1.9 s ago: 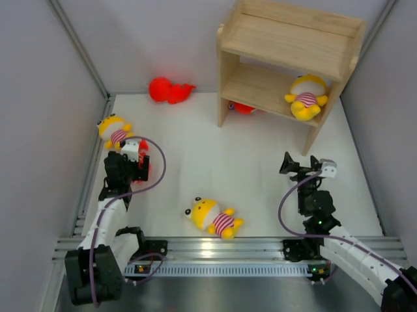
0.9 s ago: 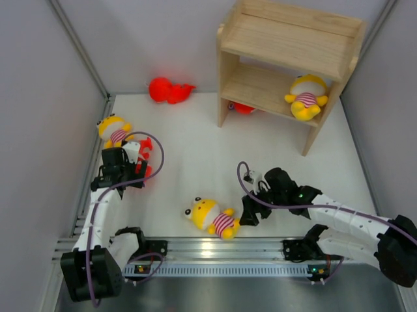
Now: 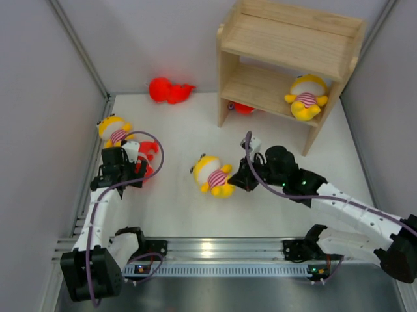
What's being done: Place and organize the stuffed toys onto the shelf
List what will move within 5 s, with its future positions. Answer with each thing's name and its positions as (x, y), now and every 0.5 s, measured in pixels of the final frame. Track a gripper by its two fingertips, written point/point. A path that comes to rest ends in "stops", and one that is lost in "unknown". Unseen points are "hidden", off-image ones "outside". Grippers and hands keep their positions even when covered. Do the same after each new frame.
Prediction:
yellow striped plush toy: (213, 175) (247, 105) (268, 94) (277, 89) stops
yellow striped plush toy: (115, 133) (115, 133) (115, 133) (115, 133) (115, 133) (115, 133) (115, 133) (117, 133) (142, 107) (161, 120) (166, 128)
robot's left gripper: (116, 173)/(138, 178) (111, 171)/(135, 176) (111, 172)/(135, 177) (111, 172)/(135, 177) (111, 172)/(134, 177) (99, 145)/(124, 151) (107, 139)/(128, 144) (122, 149)/(122, 149) (137, 128)/(139, 128) (162, 147)/(163, 148) (165, 155)/(166, 156)
robot's right gripper: (229, 180)/(229, 180) (258, 116)/(259, 116) (272, 103)/(272, 103) (280, 99)/(280, 99) (278, 96)/(287, 98) (273, 95)/(291, 97) (265, 101)/(283, 99) (267, 100)/(285, 97) (235, 124)/(249, 107) (186, 157)/(190, 134) (168, 152)/(172, 134)

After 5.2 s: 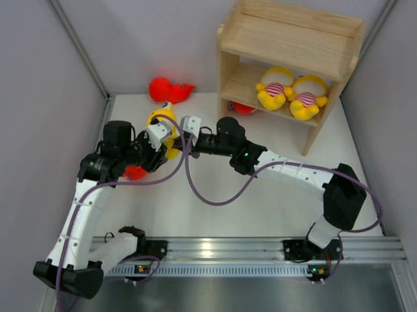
yellow striped plush toy: (163, 130) (207, 117) (230, 89) (236, 84) (239, 81) (240, 81) stops
red shark plush: (138, 162) (139, 162) (139, 162) (139, 162) (139, 162) (139, 162) (139, 162) (139, 161) (145, 155) (165, 151) (174, 161)
robot's left gripper: (161, 152)/(167, 159) (129, 139)/(152, 154) (126, 140)/(149, 155) (127, 140)/(150, 155) (128, 140)/(151, 155) (128, 141)/(151, 156) (127, 144)/(149, 159) (125, 169)/(143, 182) (129, 166)/(129, 166) (154, 159)/(155, 160) (160, 168)/(161, 169)
robot's right gripper: (169, 144)/(169, 144) (223, 115)/(224, 115) (231, 93)/(232, 92) (236, 91)/(237, 90) (241, 85)/(247, 79) (239, 91)/(257, 76) (238, 99)/(257, 81) (240, 98)/(259, 79) (240, 99)/(259, 77) (217, 145)/(219, 115) (196, 165)/(189, 137)

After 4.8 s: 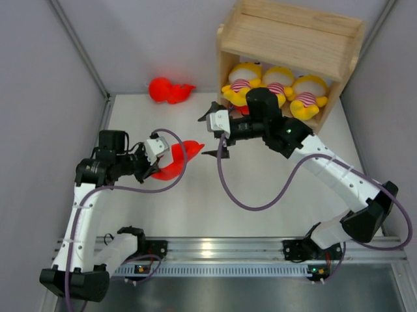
red shark plush: (175, 161) (173, 161) (229, 84) (297, 34) (316, 37) stops
red shark plush: (169, 90) (169, 90) (169, 90) (169, 90) (169, 90) (169, 90) (169, 90) (169, 90) (167, 95) (168, 110) (167, 126)
robot's left gripper: (160, 168)/(160, 169) (159, 167)/(160, 168) (117, 136)/(142, 152) (117, 138)/(142, 152) (121, 140)/(144, 155) (130, 139)/(151, 153) (144, 113)/(163, 123) (150, 91)/(169, 94) (160, 98)/(160, 98) (157, 114)/(157, 114) (153, 131)/(153, 131)
robot's right gripper: (201, 153)/(197, 122) (188, 151)/(188, 150) (225, 70)/(226, 69) (318, 46)/(319, 45) (310, 64)/(324, 54) (294, 73)/(323, 54) (291, 82)/(324, 61) (282, 93)/(314, 71) (272, 90)/(303, 68) (214, 112)/(232, 93) (176, 127)/(193, 119)

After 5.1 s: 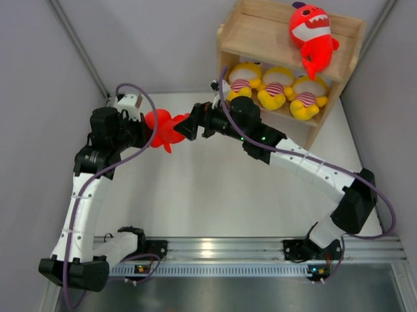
red shark plush: (314, 38) (314, 38) (314, 38) (314, 38) (314, 38) (314, 38) (314, 38) (313, 39) (313, 41) (330, 43) (333, 40)
red shark plush: (167, 129) (168, 125) (199, 55) (257, 17) (254, 20) (259, 19) (258, 22) stops
robot's left gripper: (154, 132)/(154, 132) (145, 131)/(159, 134) (121, 125)/(148, 130) (125, 127)/(151, 132) stops
robot's right gripper: (174, 127)/(191, 121) (179, 125)/(179, 125) (226, 50)/(227, 49) (249, 41)/(249, 40) (249, 38)/(250, 37) (239, 50)/(252, 27) (255, 50)/(285, 22) (317, 25)/(349, 16) (315, 32)/(316, 32) (347, 34)/(348, 34) (332, 33)/(356, 37)

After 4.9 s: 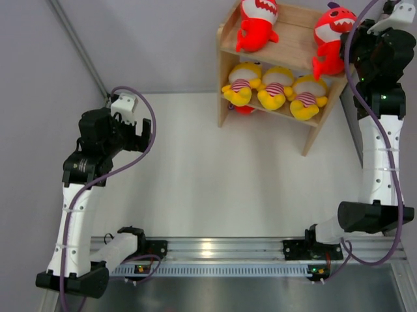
red shark plush: (334, 39) (327, 44) stops
red shark plush: (248, 103) (248, 103) (248, 103) (248, 103) (248, 103) (250, 103) (253, 115) (203, 123) (178, 128) (177, 123) (178, 120)
robot's left gripper: (125, 128)/(151, 135) (125, 128)/(151, 135) (122, 138)/(148, 144) (120, 140)/(146, 146) (121, 141)/(146, 147) (120, 139)/(145, 145) (123, 140)/(147, 148) (140, 146)/(161, 159) (151, 143)/(169, 159) (167, 151)/(168, 152) (169, 124)/(171, 126)
robot's right gripper: (343, 34)/(347, 35) (312, 38)/(350, 32) (217, 155)/(222, 133) (235, 128)/(240, 112) (243, 116)/(247, 100) (244, 108)/(244, 106) (254, 124)/(254, 124) (214, 131)/(214, 130) (182, 141)/(182, 141) (180, 147)/(179, 135) (199, 152)/(198, 141)

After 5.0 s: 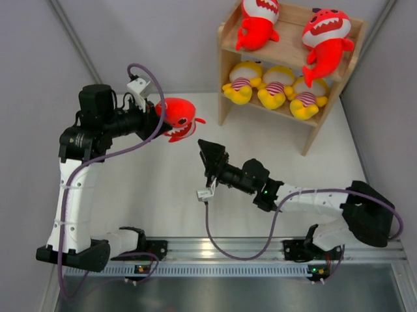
red shark plush: (178, 120) (181, 119) (182, 116) (205, 87) (227, 59) (261, 22) (294, 14) (293, 17) stops
robot's left gripper: (169, 124)/(171, 126) (172, 126)/(174, 127) (172, 124)/(174, 126) (141, 112)/(165, 121) (101, 107)/(133, 113) (105, 111)/(135, 118) (109, 115)/(139, 123) (110, 115)/(139, 123) (118, 125)/(145, 134) (133, 149)/(155, 157) (136, 156)/(158, 159)
robot's right gripper: (199, 152)/(198, 141) (189, 137)/(187, 135) (184, 131)/(184, 131) (196, 136)/(196, 136) (220, 109)/(220, 108) (269, 20)/(270, 19) (282, 31)/(282, 30) (277, 50)/(291, 27) (276, 66)/(303, 34) (254, 142)/(273, 125) (273, 146)/(296, 140)

